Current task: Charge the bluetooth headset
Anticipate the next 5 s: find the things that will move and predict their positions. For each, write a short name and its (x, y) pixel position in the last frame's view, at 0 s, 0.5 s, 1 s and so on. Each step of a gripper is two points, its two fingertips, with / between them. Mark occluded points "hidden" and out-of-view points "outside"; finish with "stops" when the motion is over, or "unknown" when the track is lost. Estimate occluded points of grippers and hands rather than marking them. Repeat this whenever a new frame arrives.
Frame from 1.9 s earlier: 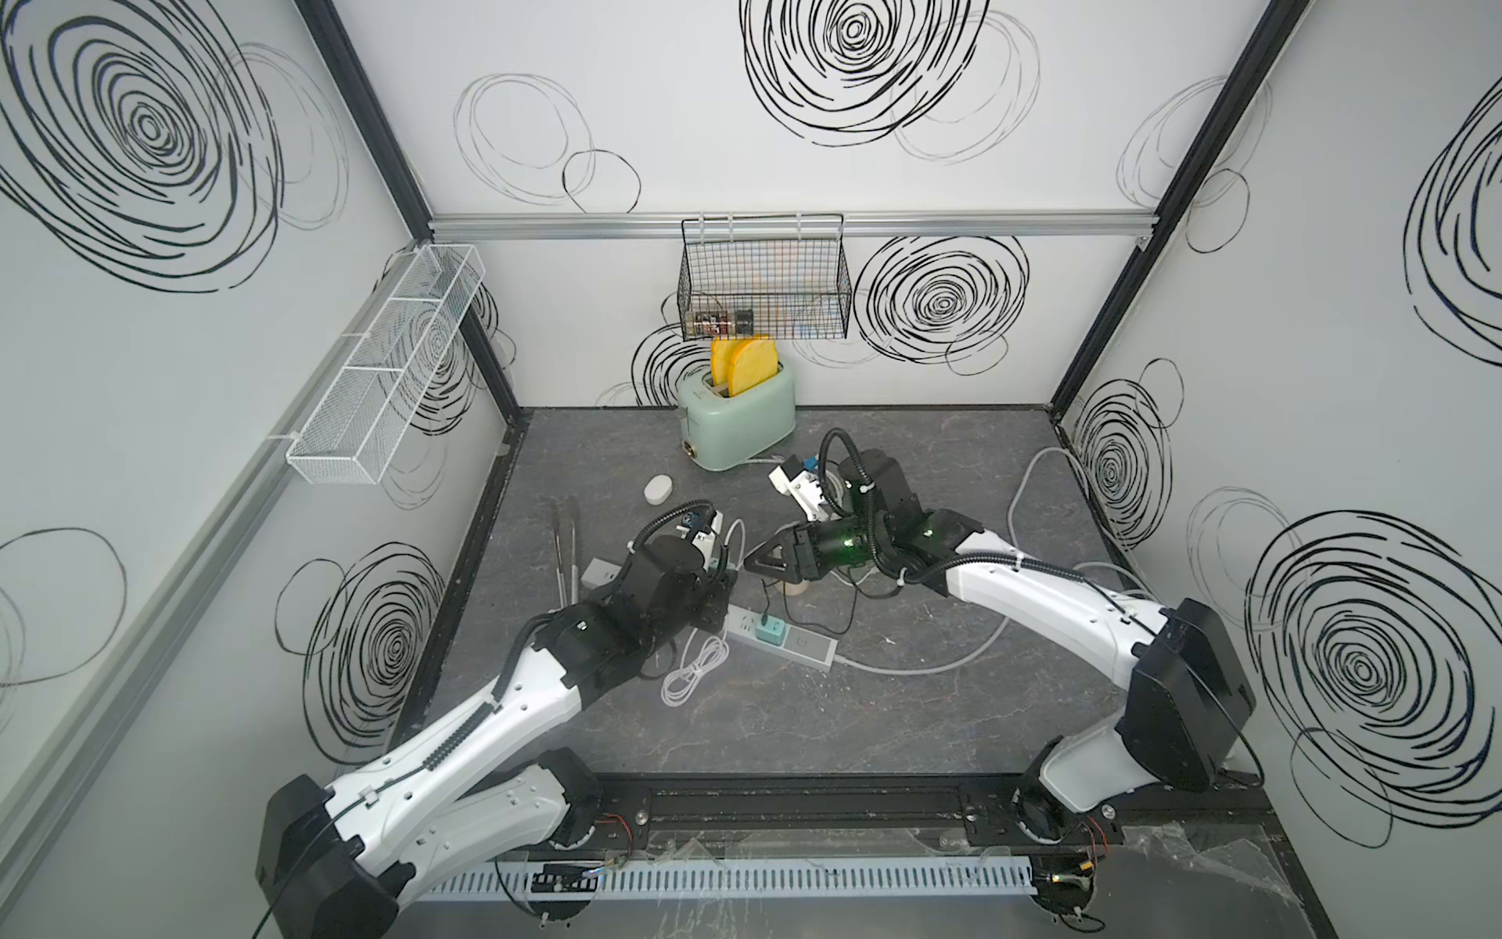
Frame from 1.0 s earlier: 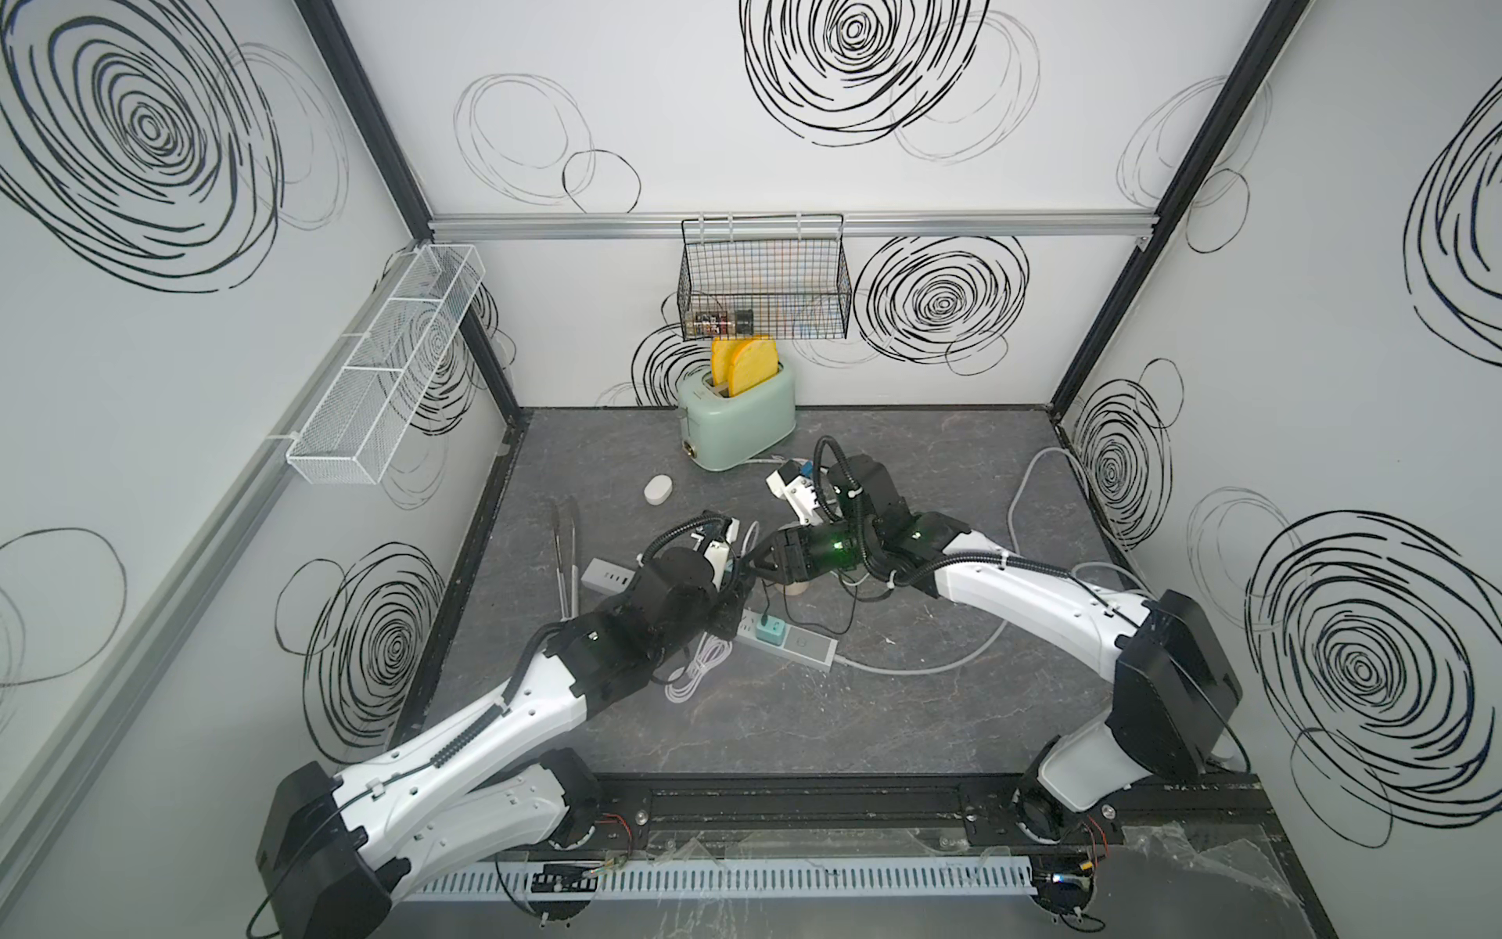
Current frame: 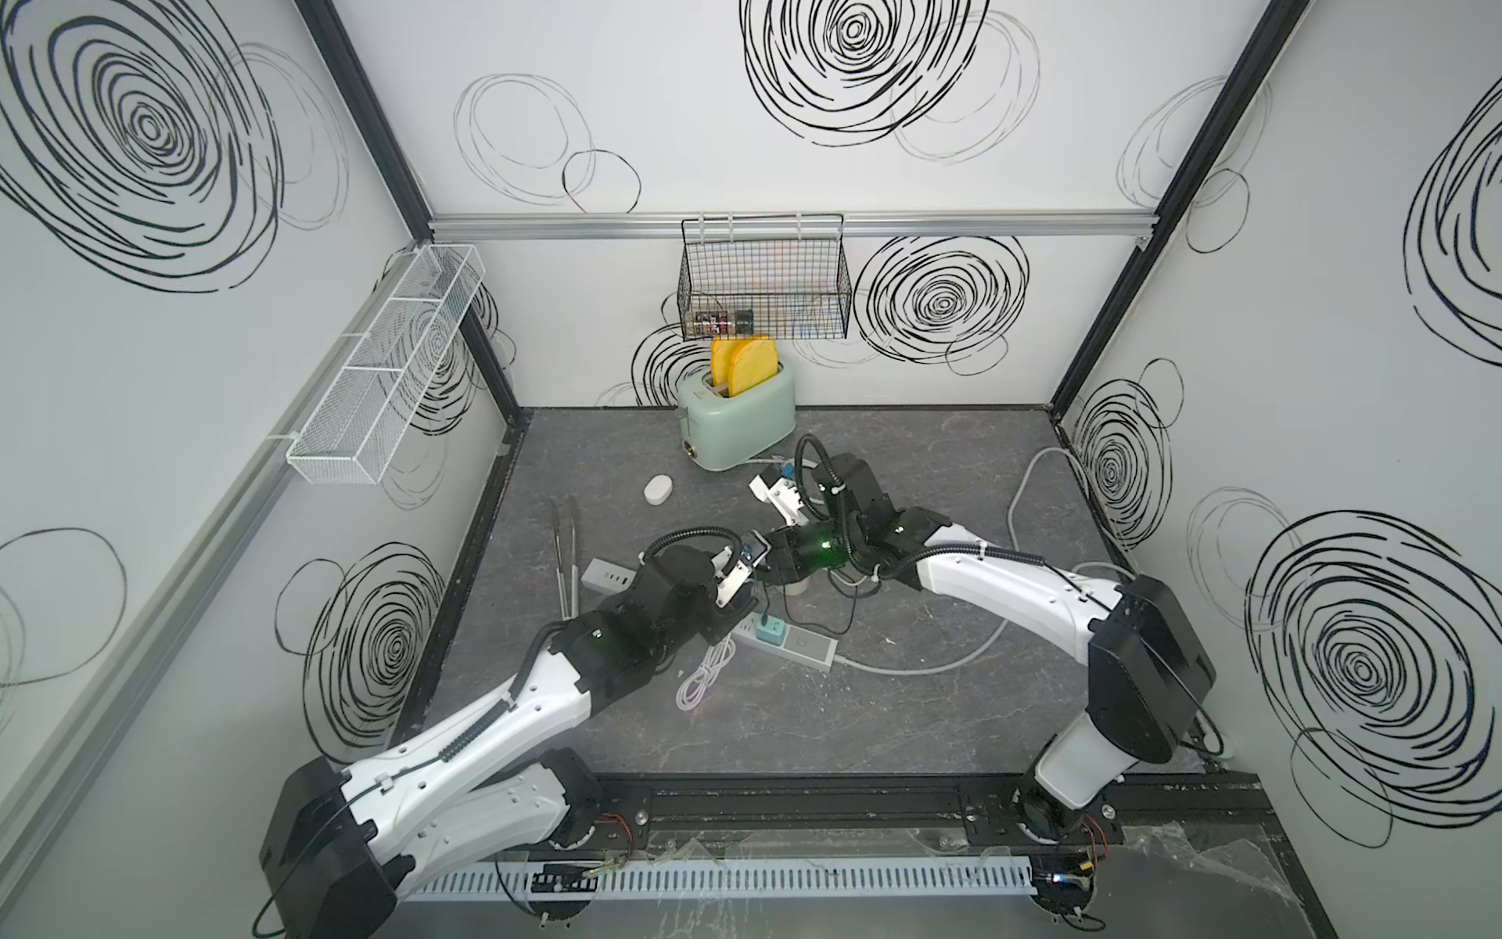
teal charger with white cable: (753, 552) (751, 549) (750, 548) (747, 553) (740, 533) (728, 478) (714, 408) (689, 511) (679, 560) (670, 580) (675, 586)
bundled white charging cable: (706, 667) (706, 666) (706, 665) (706, 666) (712, 650) (735, 608) (763, 457) hidden (784, 465) stops
left gripper: (749, 554)/(763, 566) (746, 551)/(760, 563) (744, 549)/(758, 561) (742, 554)/(756, 566) (726, 551)/(742, 560) (694, 541)/(715, 543) (679, 529)/(694, 534) (656, 546)/(664, 559) (642, 562)/(646, 581) stops
right gripper: (751, 547)/(758, 563) (751, 544)/(758, 561) (750, 542)/(757, 560) (747, 546)/(754, 563) (742, 526)/(749, 541) (737, 469)/(744, 483) (724, 399)/(731, 413) (697, 500)/(704, 514) (684, 549)/(693, 563) (672, 566)/(684, 580) (675, 572)/(689, 586)

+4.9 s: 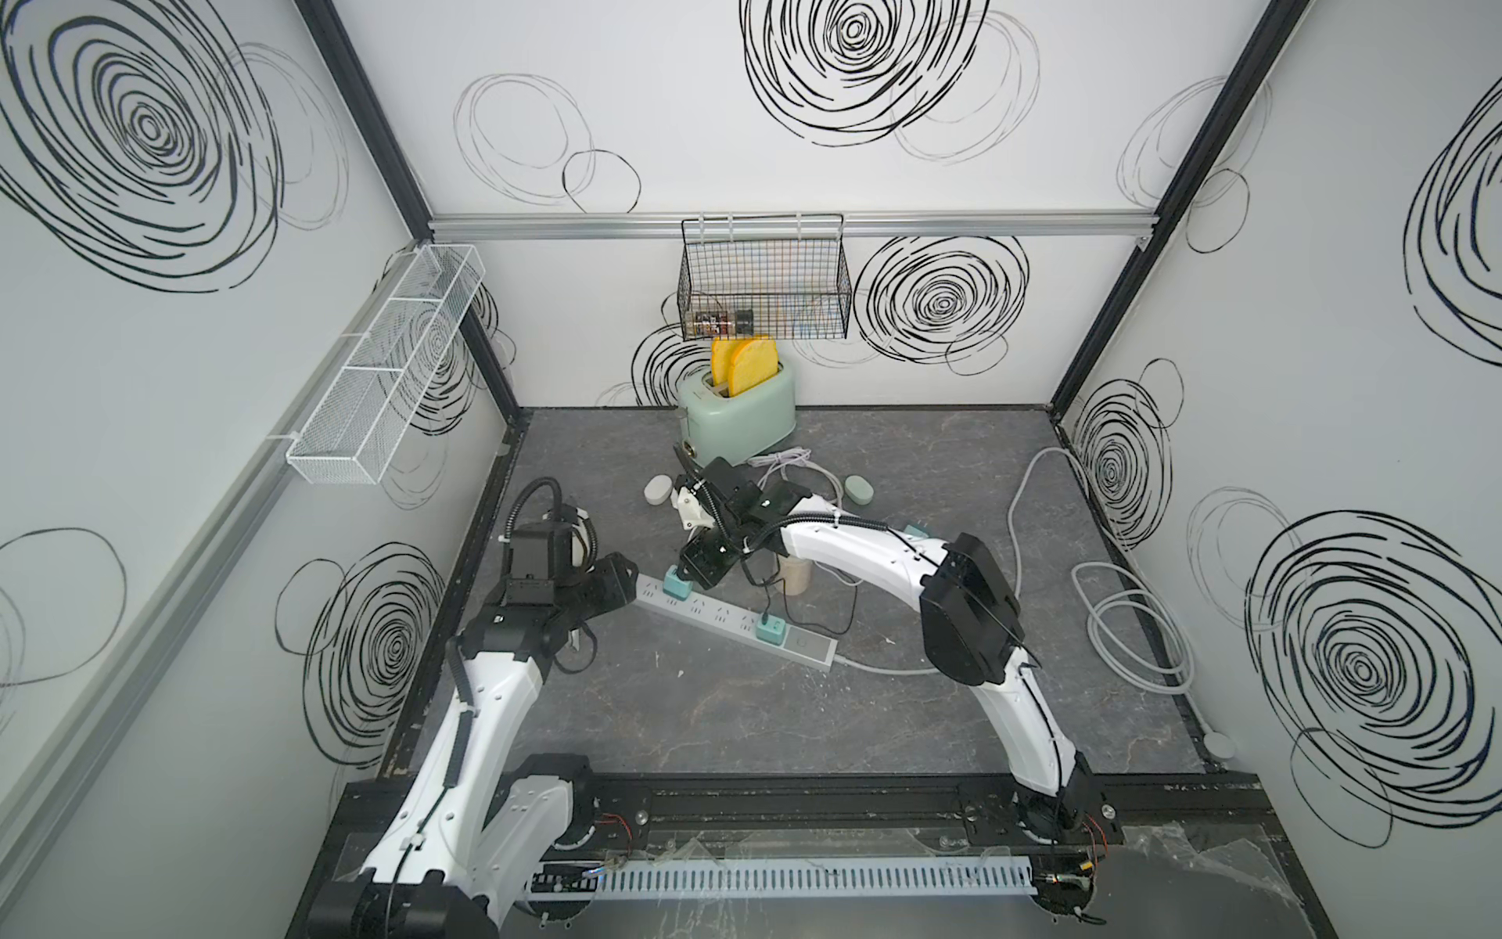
teal charger with white cable: (676, 585) (669, 596) (672, 592) (673, 597) (669, 615) (672, 602) stops
bundled white charging cable: (779, 465) (777, 465) (777, 465) (774, 468) (758, 486) (758, 489) stops
right gripper: (676, 570)/(690, 585) (669, 582)/(683, 594) (671, 578)/(686, 592) (670, 585)/(687, 599) (664, 608)/(683, 627) (668, 592)/(686, 610) (672, 577)/(689, 594) stops

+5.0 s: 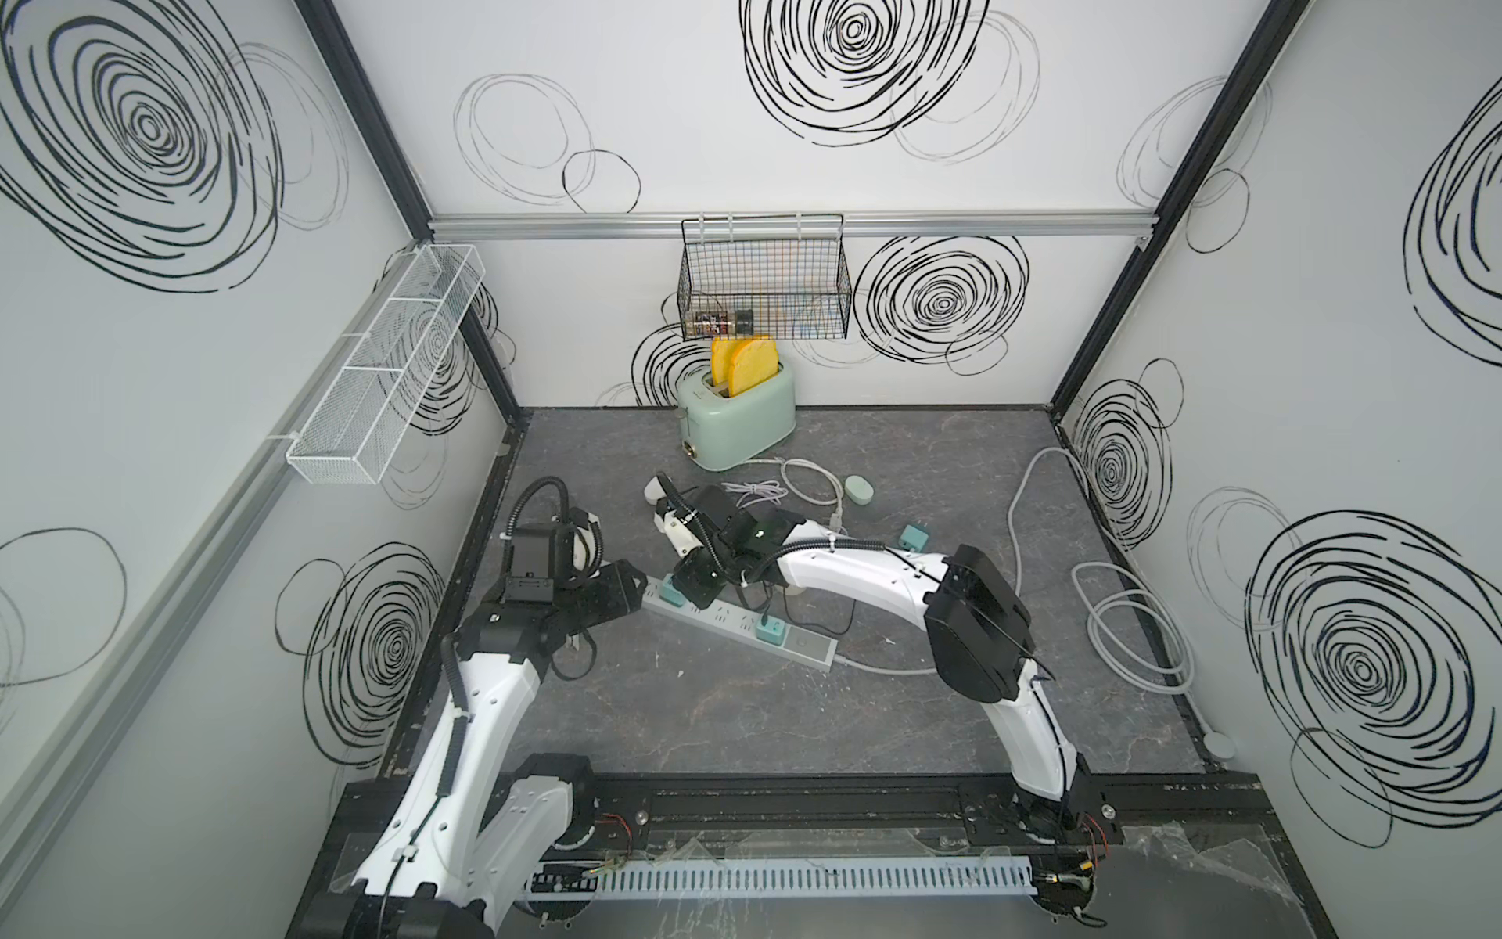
left gripper: (643, 570)/(645, 589) (643, 570)/(645, 589) (643, 570)/(645, 589) (643, 570)/(645, 589) (643, 570)/(645, 589) (643, 570)/(645, 589) (643, 569)/(645, 588) (642, 567)/(644, 585) (653, 568)/(655, 590) (729, 576)/(720, 609) (750, 565)/(743, 597)
right gripper: (669, 580)/(685, 596) (660, 587)/(678, 603) (662, 589)/(681, 606) (660, 589)/(679, 606) (658, 591)/(677, 607) (659, 589)/(677, 607) (657, 585)/(677, 604) (663, 592)/(686, 613) (715, 579)/(735, 602) (833, 536)/(843, 557) (870, 527)/(884, 548)

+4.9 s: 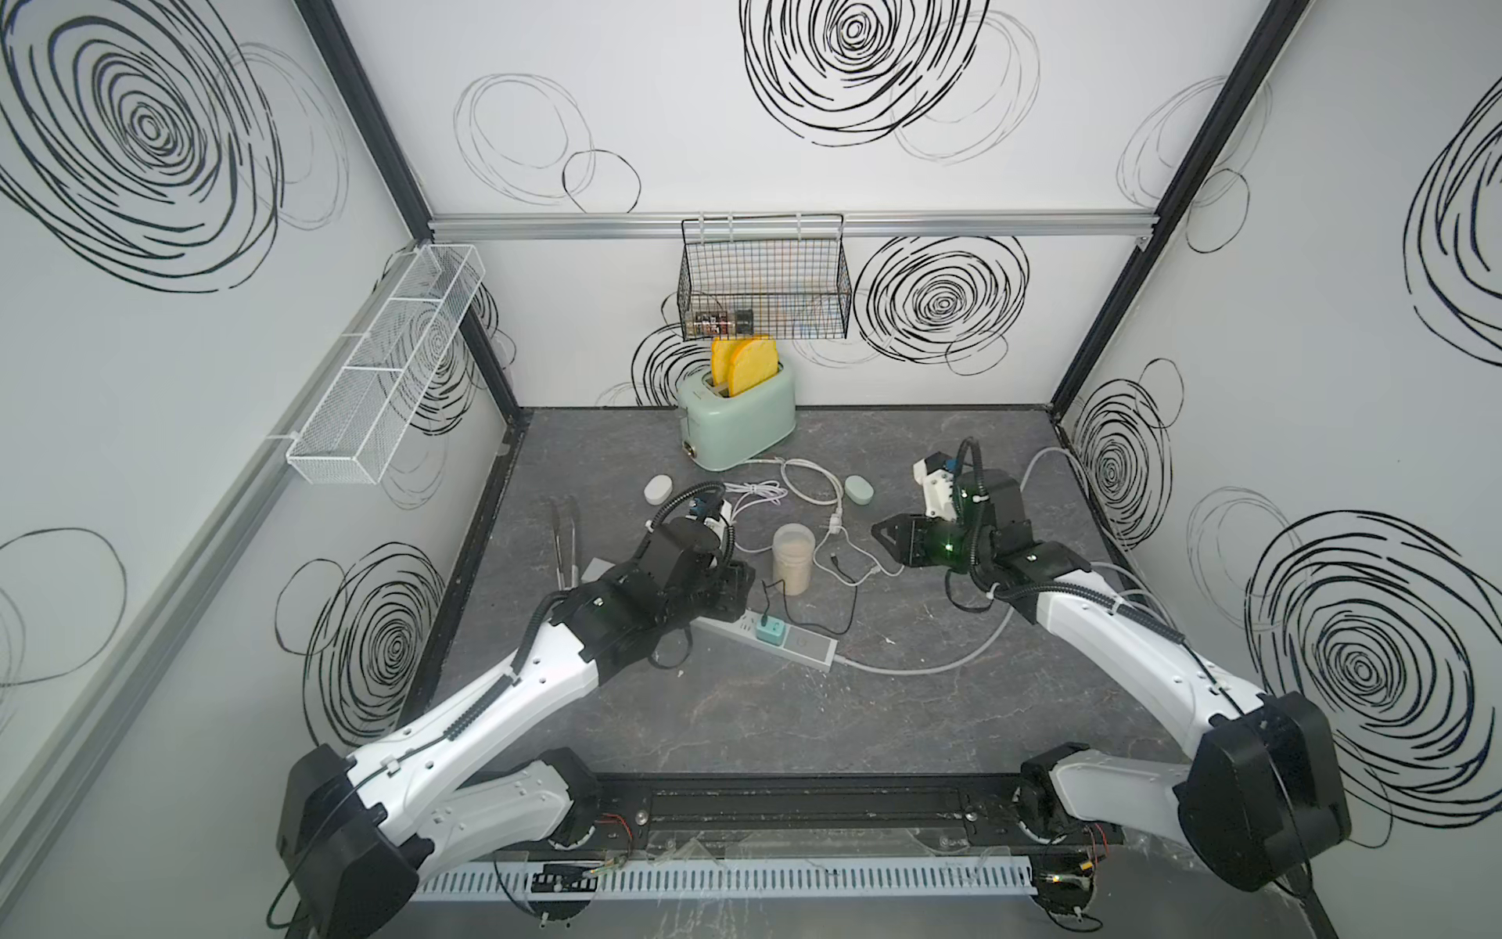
left gripper: (753, 570)/(746, 603) (738, 542)/(731, 573) (743, 528)/(734, 557) (754, 520)/(741, 551) (759, 520)/(745, 551) (764, 529)/(750, 557) (769, 538)/(755, 566) (755, 539)/(743, 567) (738, 540)/(729, 568) (731, 550)/(722, 578) (731, 558)/(720, 586)
right gripper: (871, 528)/(885, 549) (869, 523)/(883, 543) (856, 501)/(870, 519) (846, 483)/(858, 500) (845, 481)/(857, 499) (845, 479)/(857, 498) (847, 479)/(860, 496) (855, 488)/(870, 506) (856, 507)/(871, 526) (820, 552)/(836, 571) (804, 581)/(819, 602)

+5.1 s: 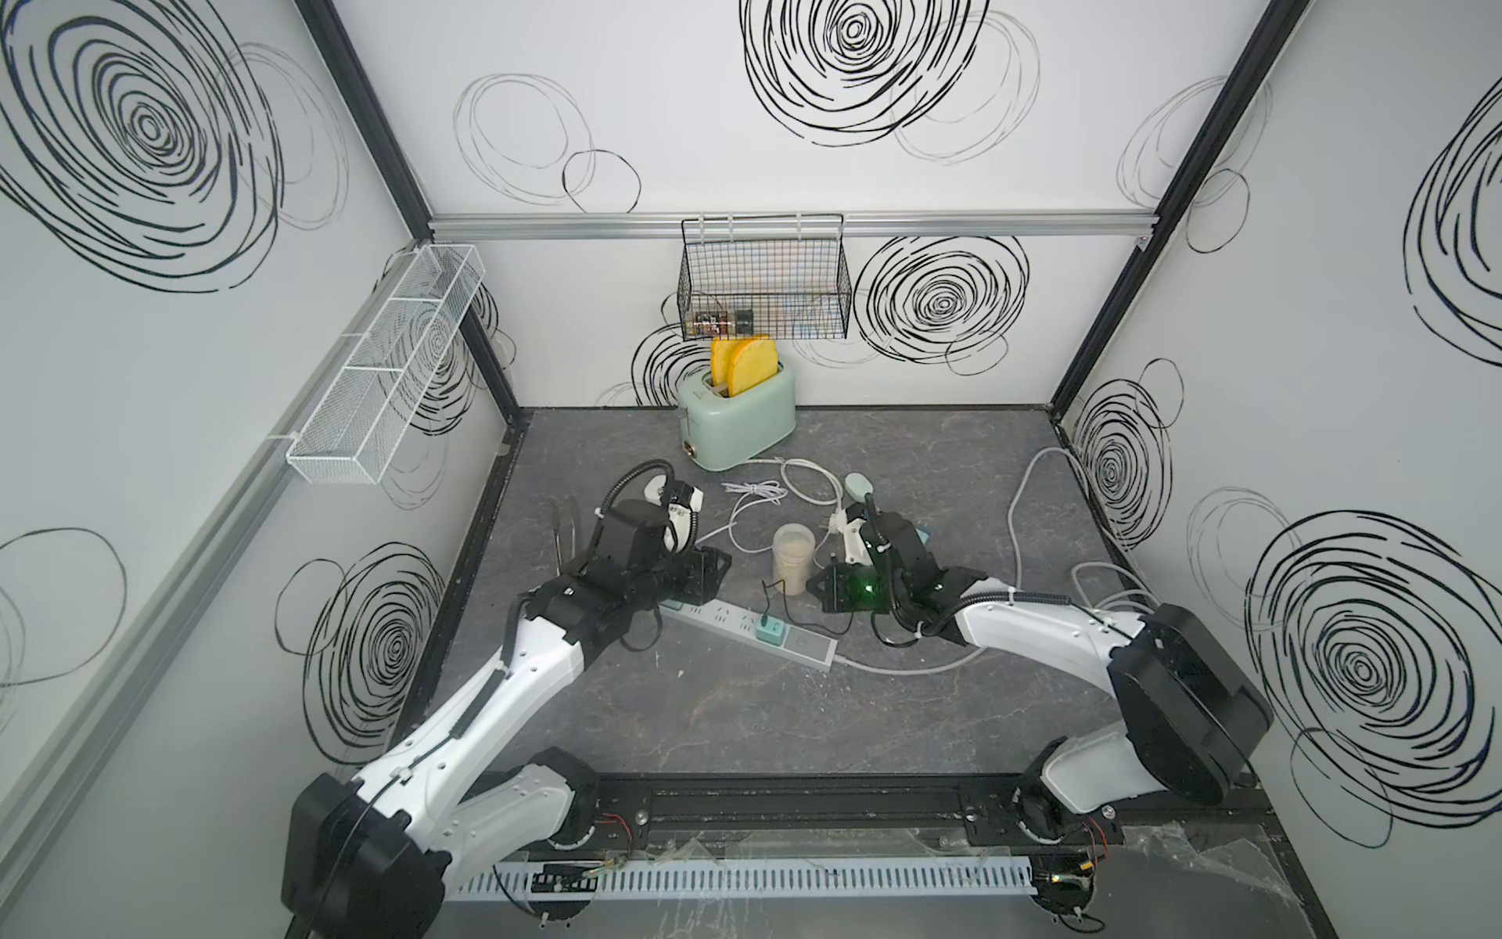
beige translucent cup: (796, 556) (796, 556) (796, 556) (822, 550) (847, 543) (848, 542) (847, 542) (849, 532) (874, 500) (897, 476) (903, 470)
left gripper: (732, 559)/(721, 587) (756, 566)/(751, 596) (779, 556)/(777, 587) (816, 558)/(810, 589) (844, 557)/(837, 589) (794, 556)/(787, 589) (766, 554)/(758, 587) (759, 558)/(749, 591) (750, 557)/(741, 590) (741, 554)/(732, 585) (739, 556)/(728, 586)
right gripper: (807, 582)/(821, 603) (845, 561)/(857, 580) (852, 554)/(864, 573) (862, 547)/(875, 568) (874, 556)/(890, 575) (845, 582)/(861, 598) (828, 579)/(847, 600) (826, 561)/(851, 581) (850, 524)/(876, 535) (873, 502)/(903, 503) (886, 498)/(913, 501)

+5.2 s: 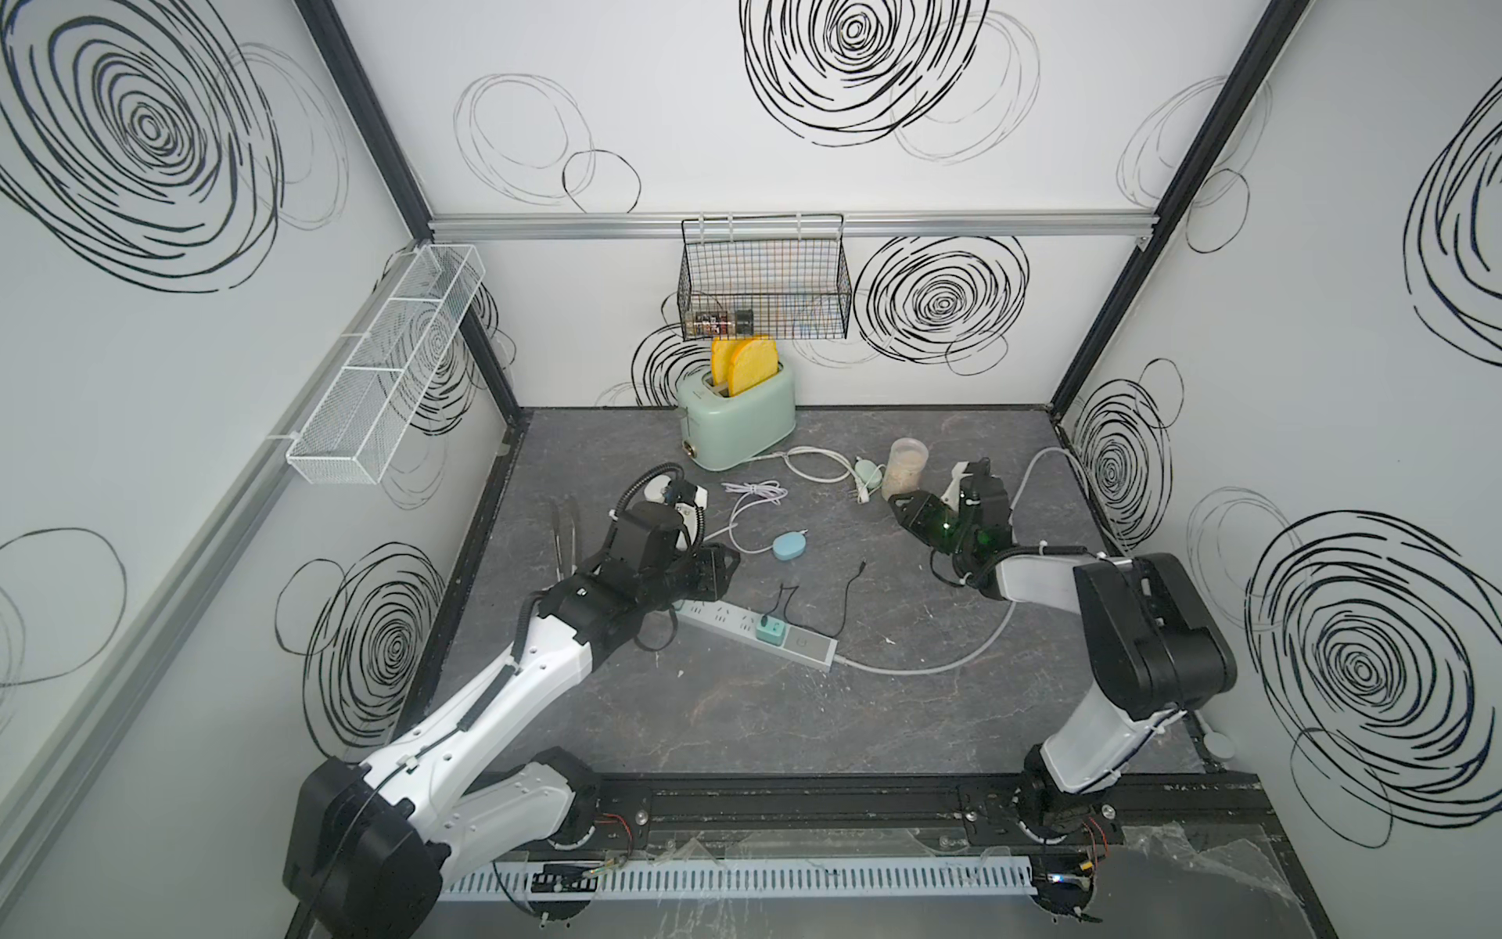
beige translucent cup: (904, 469) (904, 469) (904, 477) (905, 477) (910, 483) (919, 494) (926, 498) (929, 493) (922, 502) stops
right gripper: (889, 498)/(915, 502) (854, 488)/(871, 509) (842, 439)/(857, 463) (846, 433)/(864, 453) (851, 448)/(873, 468) (843, 447)/(865, 470) (834, 480)/(859, 503) (824, 563)/(854, 580) (805, 528)/(836, 535) (796, 543)/(822, 546) (789, 554)/(812, 554)

